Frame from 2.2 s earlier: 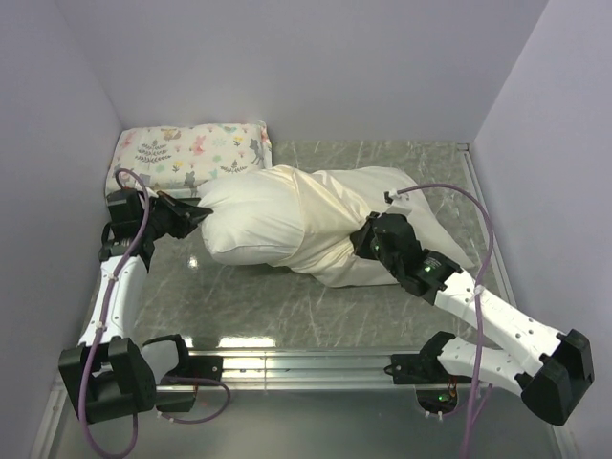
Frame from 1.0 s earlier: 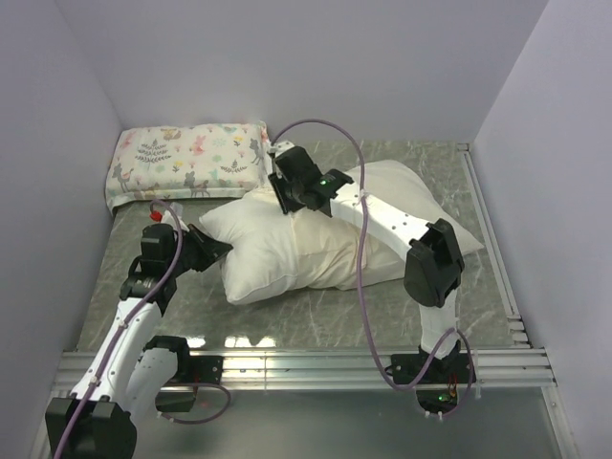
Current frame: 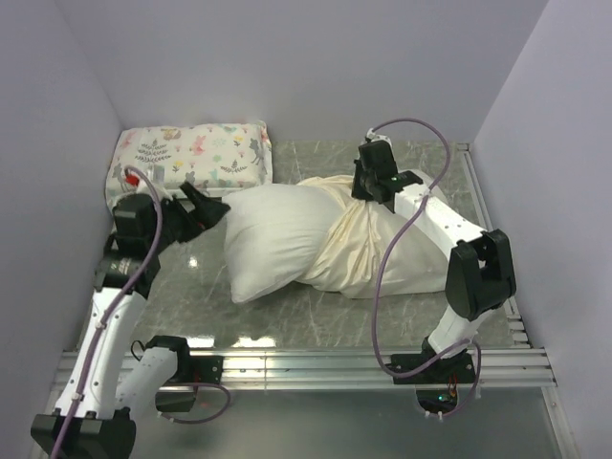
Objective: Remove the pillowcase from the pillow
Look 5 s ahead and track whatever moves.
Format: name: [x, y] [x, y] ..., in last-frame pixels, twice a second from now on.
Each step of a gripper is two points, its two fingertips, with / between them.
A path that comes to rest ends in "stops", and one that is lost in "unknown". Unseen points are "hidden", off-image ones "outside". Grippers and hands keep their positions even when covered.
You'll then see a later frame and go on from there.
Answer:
white pillow: [336, 239] [337, 243] [341, 243] [344, 241] [348, 237] [352, 233] [333, 238] [346, 234] [346, 235] stops
cream pillowcase: [381, 239] [381, 240] [380, 239] [384, 237] [384, 230] [399, 191] [375, 210] [387, 210] [385, 217] [383, 226] [391, 224]
robot's left gripper: [205, 221]/[228, 208] [263, 231]/[294, 234] [290, 245]/[290, 245] [293, 242]/[293, 242] [290, 242]/[290, 242] [292, 214]/[292, 214] [234, 206]/[264, 203] [242, 223]/[274, 221] [286, 248]/[288, 248] [258, 229]/[259, 229] [252, 223]/[253, 222]
robot's right gripper: [357, 191]/[357, 191] [347, 192]/[347, 192] [328, 193]/[353, 191] [323, 284]/[350, 280] [337, 287]/[338, 287] [380, 198]/[380, 198] [308, 195]/[308, 195] [320, 182]/[320, 182] [320, 185]/[321, 185] [327, 185]/[354, 184] [342, 217]/[342, 217]

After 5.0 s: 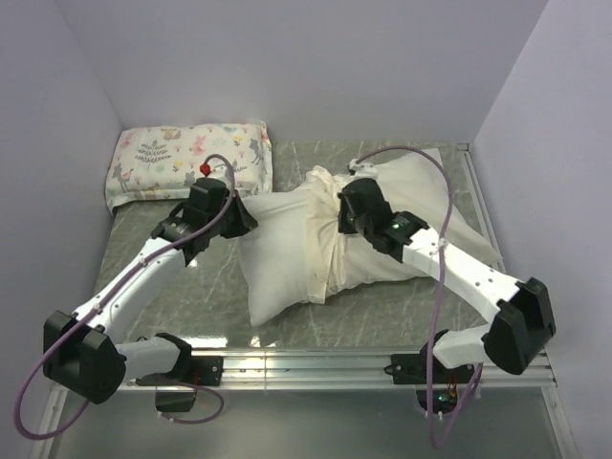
white pillow: [342, 236] [327, 236] [312, 235] [304, 234] [306, 232] [300, 229] [290, 225] [282, 217] [281, 219] [296, 247] [296, 249]
cream pillowcase: [391, 224] [380, 223] [368, 222] [364, 219] [365, 219] [364, 217] [362, 212] [368, 207] [366, 205] [368, 232] [370, 234]
robot's left gripper: [252, 222]/[253, 222] [211, 210]/[212, 210] [204, 182]/[231, 177] [264, 234]/[297, 244] [285, 239]/[285, 239] [282, 228]/[282, 228] [239, 195]/[239, 195] [238, 182]/[238, 182] [232, 191]/[232, 191] [256, 251]/[258, 250] [256, 253]/[256, 253]
robot's right gripper: [342, 217]/[342, 217] [375, 205]/[376, 205] [362, 210]/[363, 210] [349, 200]/[361, 202] [335, 232]/[362, 231] [345, 253]/[349, 253] [392, 218]/[392, 218] [419, 196]/[419, 196] [420, 202]/[420, 202] [366, 194]/[392, 193] [309, 206]/[314, 204]

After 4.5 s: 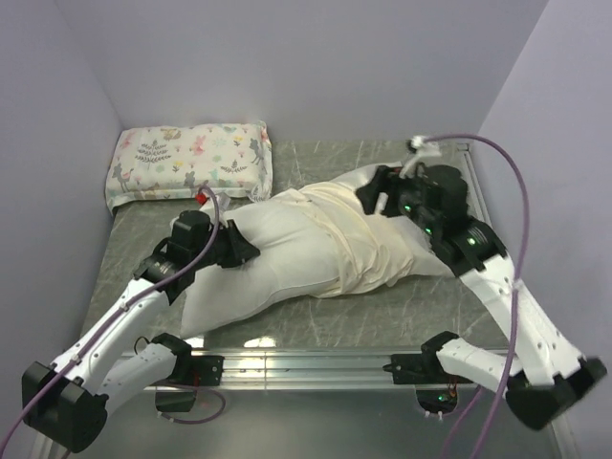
white pillow: [296, 249] [296, 249] [291, 249] [280, 245] [274, 245] [266, 241] [264, 238] [262, 234] [205, 227] [208, 231] [213, 235]
cream pillowcase: [368, 233] [370, 234] [374, 238] [370, 238] [363, 250] [366, 251] [367, 250] [360, 240] [308, 240] [305, 230] [306, 220]
robot's left gripper: [256, 251]/[258, 251] [255, 253]/[255, 253] [239, 250]/[239, 250] [224, 241]/[224, 241] [229, 243]/[229, 243] [226, 232]/[237, 229] [260, 238]/[288, 243] [287, 252]/[287, 252] [227, 206]/[227, 206] [243, 213]/[243, 213] [244, 212]/[244, 212]
robot's right gripper: [356, 191]/[383, 189] [311, 204]/[314, 203] [380, 183]/[380, 183] [370, 172]/[372, 172] [340, 210]/[372, 208] [345, 270]/[350, 269] [343, 258]/[345, 258] [353, 250]/[355, 250] [406, 201]/[412, 203] [295, 263]/[326, 253] [308, 244]/[315, 243]

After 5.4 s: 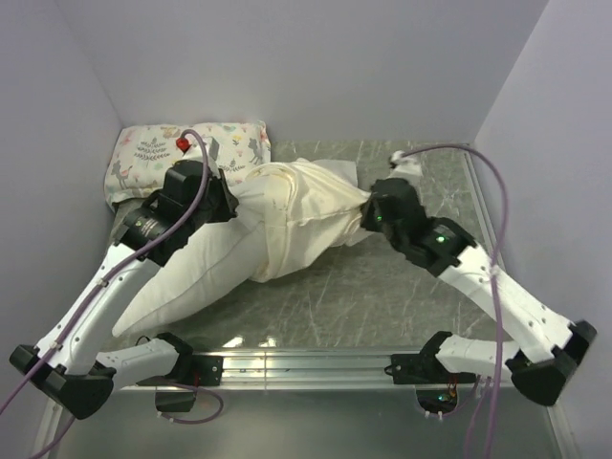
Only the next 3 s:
white pillow: [226, 244] [222, 234] [201, 223] [207, 228] [227, 232] [234, 235] [235, 236]
cream pillowcase: [309, 213] [368, 216] [396, 209] [444, 187] [432, 230] [431, 244] [432, 245]
robot's left gripper: [234, 200]/[234, 200] [212, 186]/[212, 186] [201, 195]/[201, 195] [212, 208]/[212, 208] [244, 228]/[244, 228] [230, 233]/[250, 229] [218, 220]/[240, 217]
robot's right gripper: [365, 208]/[365, 208] [436, 195]/[436, 195] [459, 170]/[459, 170] [490, 111]/[490, 111] [417, 168]/[417, 168] [366, 216]/[393, 226] [375, 193]/[404, 203]

